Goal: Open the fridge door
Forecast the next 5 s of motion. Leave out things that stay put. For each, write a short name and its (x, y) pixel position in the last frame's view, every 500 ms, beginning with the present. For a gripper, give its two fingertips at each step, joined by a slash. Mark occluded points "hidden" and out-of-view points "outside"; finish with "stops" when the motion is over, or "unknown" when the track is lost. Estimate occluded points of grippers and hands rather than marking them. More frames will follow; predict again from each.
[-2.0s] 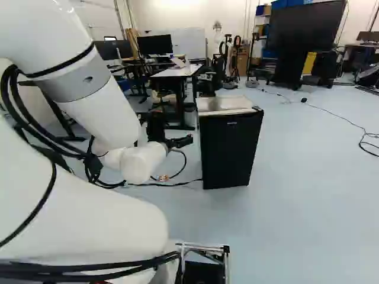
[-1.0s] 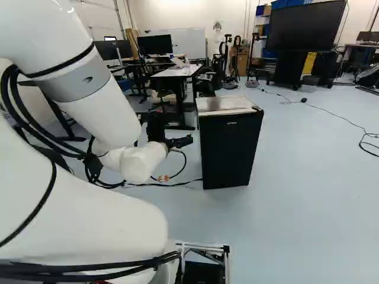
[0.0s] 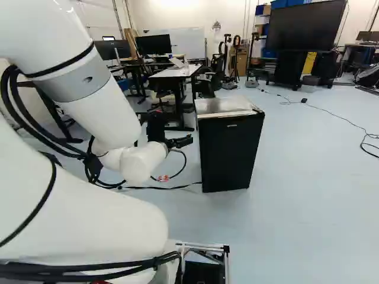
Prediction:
robot's right gripper: (163, 136)/(189, 136) (163, 136)/(189, 136) (163, 136)/(189, 136) (163, 135)/(190, 136) (165, 134)/(190, 136) (167, 129)/(191, 133) (171, 124)/(193, 130) (176, 123)/(196, 130) (182, 127)/(200, 137) (188, 131)/(204, 142) (193, 130)/(207, 142)

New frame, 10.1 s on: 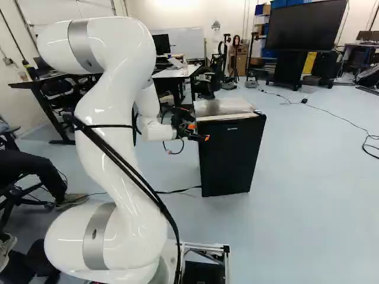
black mini fridge door: (229, 156) (230, 156) (233, 160) (237, 166) (242, 170) stops
robot's right gripper: (196, 128)/(210, 137) (199, 129)/(212, 139) (207, 137)/(219, 151) (217, 152)/(223, 171) (224, 169)/(222, 192) (227, 171)/(225, 195) (229, 169)/(227, 194) (228, 167)/(228, 191) (220, 165)/(223, 189) (210, 160)/(215, 182) (217, 153)/(219, 174)

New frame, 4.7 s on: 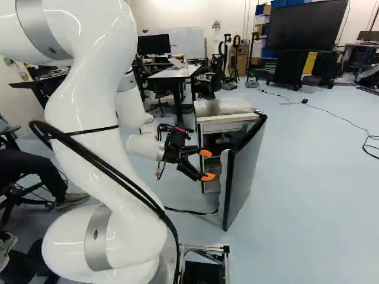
black mini fridge door: (243, 170) (243, 170) (245, 171) (248, 174) (255, 176) (262, 178) (269, 178) (275, 178) (274, 178) (271, 178) (270, 178)
robot's right gripper: (212, 157)/(215, 178) (222, 152)/(222, 174) (235, 153)/(232, 175) (248, 153)/(243, 176) (261, 155)/(254, 178) (275, 156)/(265, 180) (290, 157)/(277, 181) (304, 159)/(289, 183) (297, 161)/(284, 186) (286, 158)/(279, 183) (274, 154)/(273, 180)

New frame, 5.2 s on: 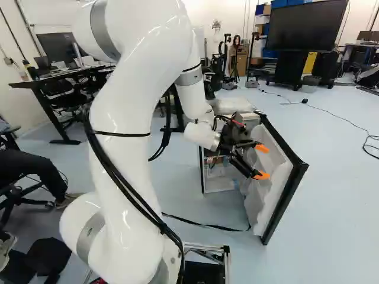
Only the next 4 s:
robot's right gripper: (268, 153)/(270, 178) (254, 149)/(261, 173) (250, 148)/(259, 171) (247, 146)/(258, 168) (241, 141)/(254, 161) (230, 134)/(247, 152) (213, 129)/(233, 142) (193, 128)/(216, 136) (178, 130)/(203, 135)

